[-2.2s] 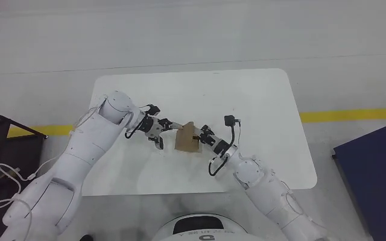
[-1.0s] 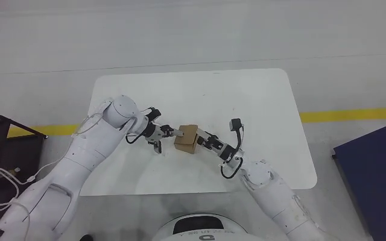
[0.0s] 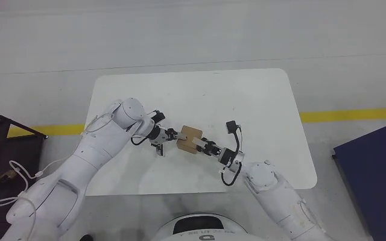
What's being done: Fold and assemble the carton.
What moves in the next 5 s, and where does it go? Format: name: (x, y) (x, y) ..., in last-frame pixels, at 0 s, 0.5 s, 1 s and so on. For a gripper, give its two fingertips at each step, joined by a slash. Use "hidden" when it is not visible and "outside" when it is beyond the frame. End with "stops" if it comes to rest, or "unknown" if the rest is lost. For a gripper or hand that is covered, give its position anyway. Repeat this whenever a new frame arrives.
small brown cardboard carton: (189, 140) (189, 139) (188, 138) (188, 137) (185, 137) (185, 136) (185, 136) (182, 135) (179, 135) (177, 134) (177, 132)
left gripper: (187, 137)/(162, 156) (188, 138)/(163, 156) (185, 130)/(162, 150) (177, 124)/(157, 146) (174, 125)/(154, 148) (168, 108)/(159, 135) (169, 117)/(156, 139) (173, 120)/(160, 139) (178, 123)/(164, 140) (179, 123)/(167, 139) (177, 119)/(166, 136)
right gripper: (192, 139)/(197, 148) (190, 137)/(196, 147) (191, 133)/(198, 142) (188, 131)/(201, 130) (181, 134)/(199, 125) (180, 131)/(203, 122) (180, 132)/(206, 123) (175, 135)/(198, 126) (171, 138)/(190, 128) (169, 138)/(186, 129) (172, 133)/(187, 125)

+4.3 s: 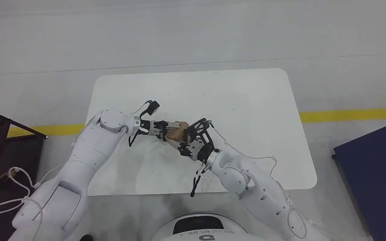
left gripper: (180, 125)/(167, 140) (178, 121)/(166, 137) (176, 117)/(165, 134) (174, 113)/(164, 131) (176, 112)/(166, 130) (177, 113)/(167, 130) (175, 113)/(165, 130) (174, 117)/(162, 133) (177, 124)/(161, 137) stops
right gripper: (168, 140)/(185, 130) (171, 135)/(187, 127) (174, 130)/(188, 123) (177, 124)/(189, 119) (177, 124)/(188, 119) (178, 124)/(185, 120) (179, 124)/(186, 121) (183, 122)/(190, 123) (190, 119)/(198, 126) (193, 122)/(202, 128) (190, 125)/(199, 129)

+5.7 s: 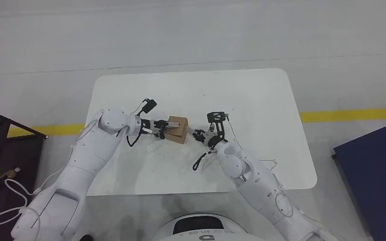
right gripper: (186, 128)/(195, 131) (185, 128)/(194, 131) (182, 128)/(192, 131) (181, 129)/(191, 131) (181, 129)/(191, 131) (182, 128)/(192, 130) (183, 126)/(193, 128) (184, 126)/(193, 128) (183, 125)/(193, 128) (180, 121)/(190, 123) (180, 120)/(190, 121)

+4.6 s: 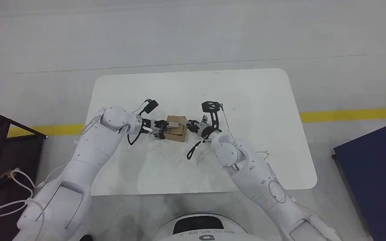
small brown cardboard carton: (176, 129) (176, 129) (177, 129) (178, 129) (179, 129) (180, 130) (180, 130) (184, 128) (186, 127) stops
left gripper: (180, 125)/(164, 139) (180, 125)/(164, 139) (181, 127)/(165, 140) (181, 128)/(165, 141) (180, 128)/(165, 141) (173, 120)/(160, 136) (175, 118)/(165, 137) (182, 117)/(173, 137) (176, 110)/(168, 130) (166, 102)/(161, 122) (158, 96)/(155, 116)
right gripper: (179, 120)/(189, 122) (180, 120)/(190, 121) (181, 122)/(192, 123) (185, 123)/(195, 120) (185, 122)/(198, 117) (184, 119)/(195, 122) (180, 120)/(191, 126) (185, 120)/(194, 127) (185, 119)/(191, 126) (184, 118)/(186, 125) (183, 116)/(182, 125)

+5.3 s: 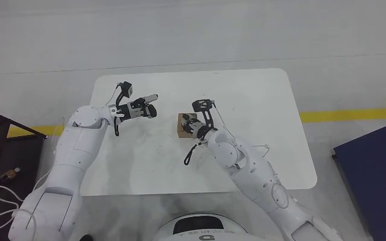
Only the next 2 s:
right gripper: (184, 115)/(183, 124) (200, 108)/(197, 116) (200, 118)/(197, 126) (206, 111)/(209, 121) (209, 107)/(216, 117)

